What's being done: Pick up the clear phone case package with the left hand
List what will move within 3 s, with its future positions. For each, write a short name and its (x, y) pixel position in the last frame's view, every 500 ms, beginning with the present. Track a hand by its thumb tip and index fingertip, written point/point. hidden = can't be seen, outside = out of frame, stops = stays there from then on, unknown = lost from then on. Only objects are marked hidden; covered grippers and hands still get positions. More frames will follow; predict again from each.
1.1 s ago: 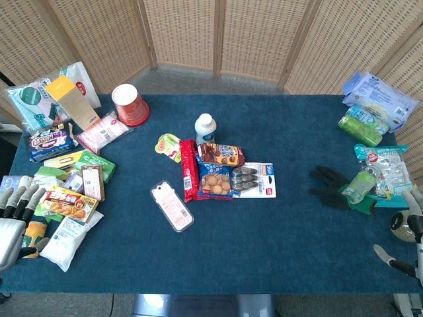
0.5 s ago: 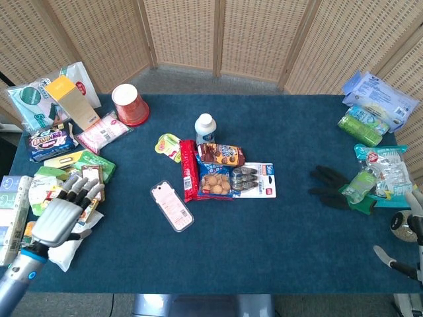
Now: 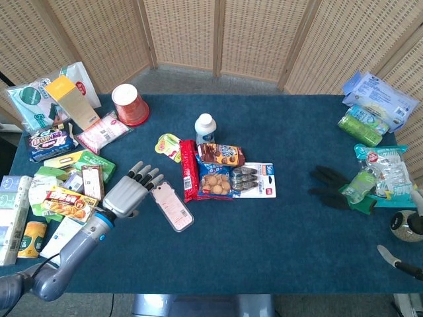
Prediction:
clear phone case package: (172, 206) (172, 206) (172, 206) (172, 206) (171, 207) (166, 201) (163, 186)
left robot hand: (137, 213)/(162, 176) (154, 211)/(180, 180) (159, 209)/(184, 180) (159, 207)/(181, 185) (158, 205)/(176, 189) (152, 199)/(169, 182) (146, 187)/(163, 166)
right robot hand: (378, 246)/(412, 191) (385, 245)/(421, 192) stops

